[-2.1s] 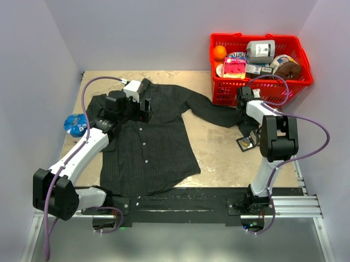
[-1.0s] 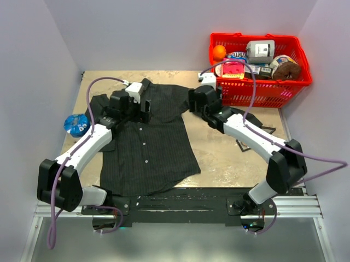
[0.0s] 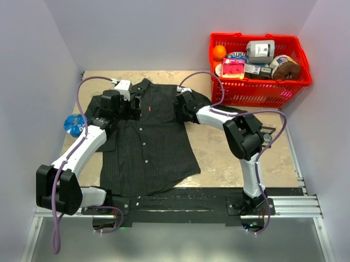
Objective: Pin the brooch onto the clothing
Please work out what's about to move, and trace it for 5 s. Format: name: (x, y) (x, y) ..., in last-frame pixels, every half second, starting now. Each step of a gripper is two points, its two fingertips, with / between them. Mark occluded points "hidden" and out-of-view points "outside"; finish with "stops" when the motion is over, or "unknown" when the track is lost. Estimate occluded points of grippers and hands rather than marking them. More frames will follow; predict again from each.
dark pinstriped shirt: (150, 135) (151, 135) (162, 133) (166, 132) (166, 132) (166, 132) (165, 132) (164, 132) stops
blue wrapped roll: (77, 126) (77, 126) (77, 126) (77, 126) (77, 126) (77, 126) (77, 126) (70, 126) stops
robot's left gripper: (121, 107)/(140, 110) (121, 108)/(140, 110) (120, 109)/(139, 112) (101, 132)/(119, 129) (104, 140)/(116, 138) (112, 138)/(117, 138) (109, 138)/(109, 138) (75, 130)/(75, 130) (61, 136)/(61, 136) (45, 141)/(45, 141) (39, 148)/(39, 148)
robot's right gripper: (177, 119)/(186, 117) (179, 116)/(179, 116) (199, 112)/(199, 112) (191, 109)/(203, 108) (183, 101)/(196, 99) (182, 102)/(195, 100) (183, 103)/(195, 101) (183, 100)/(196, 98) stops

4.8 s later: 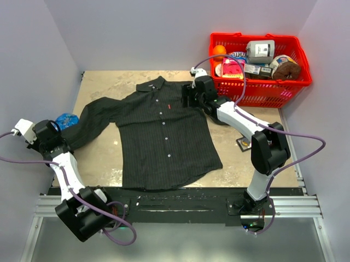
dark pinstriped shirt: (162, 132) (162, 133) (162, 133) (162, 133) (162, 133) (161, 132) (160, 131) (158, 129) (155, 127) stops
robot's left gripper: (40, 147)/(40, 147) (39, 148)/(54, 134) (69, 123)/(89, 115) (116, 77)/(132, 78) (128, 82)/(138, 83) (132, 90)/(139, 91) (139, 90)/(139, 90) (134, 79)/(134, 79) (127, 75)/(136, 75) (116, 60)/(133, 61) (109, 99)/(128, 100)
robot's right gripper: (182, 101)/(195, 99) (182, 100)/(196, 98) (166, 109)/(180, 105) (157, 120)/(170, 115) (163, 115)/(176, 111) (164, 117)/(177, 113) (166, 123)/(179, 119) (170, 123)/(183, 120) (174, 126)/(188, 121) (205, 109)/(222, 108) (229, 108)/(246, 112)

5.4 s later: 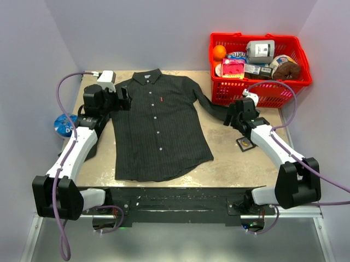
robot's right gripper: (229, 121)/(245, 125) (236, 133)/(249, 138) (239, 136)/(252, 141) (241, 140)/(251, 144) (240, 139)/(247, 142) (231, 135)/(236, 137) (217, 130)/(224, 132) (238, 128)/(249, 132) (240, 134)/(251, 138) (243, 137)/(252, 141) (244, 139)/(249, 141)

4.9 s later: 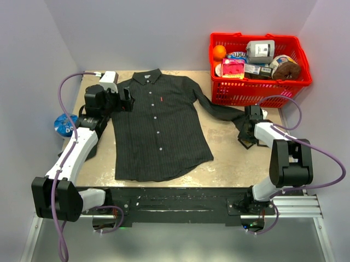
gold brooch: (248, 140) hidden hidden hidden hidden hidden hidden (230, 132) hidden hidden (234, 131)
black square brooch box: (247, 140) (248, 140) (248, 140) (248, 140) (242, 138) (232, 133) (231, 133) (231, 133) (233, 133) stops
robot's right gripper: (243, 139)/(250, 141) (244, 140)/(245, 140) (245, 138)/(247, 138) (240, 137)/(245, 139) (235, 136)/(238, 138) (219, 130)/(222, 131) (222, 126)/(232, 129) (225, 129)/(234, 131) (228, 128)/(234, 130) (229, 129)/(236, 131) (231, 127)/(241, 130)

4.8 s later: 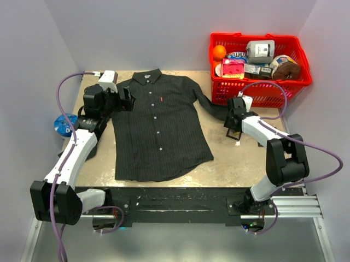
robot's right gripper: (231, 125)/(241, 128) (231, 129)/(240, 131) (232, 129)/(241, 132) (233, 127)/(242, 130) (234, 127)/(241, 130) (235, 129)/(238, 131) (230, 132)/(240, 135) stops

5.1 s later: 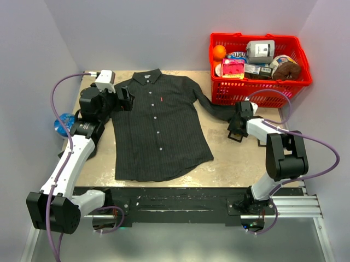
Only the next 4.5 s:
gold brooch: (237, 135) (233, 135) (230, 135) (222, 133) (212, 130) (189, 132) (179, 135) (177, 135) hidden hidden
robot's left gripper: (114, 94)/(133, 96) (114, 94)/(134, 97) (114, 94)/(134, 97) (117, 94)/(136, 97) (137, 100)/(153, 105) (150, 131)/(163, 138) (162, 137)/(172, 143) (164, 136)/(173, 138) (169, 130)/(177, 131) (172, 129)/(177, 129)
robot's right gripper: (232, 130)/(240, 133) (228, 130)/(235, 133) (226, 130)/(233, 133) (221, 130)/(227, 133) (209, 126)/(216, 128) (185, 126)/(192, 127) (174, 131)/(180, 132) (173, 130)/(180, 132) (172, 128)/(178, 129) (171, 127)/(177, 129)

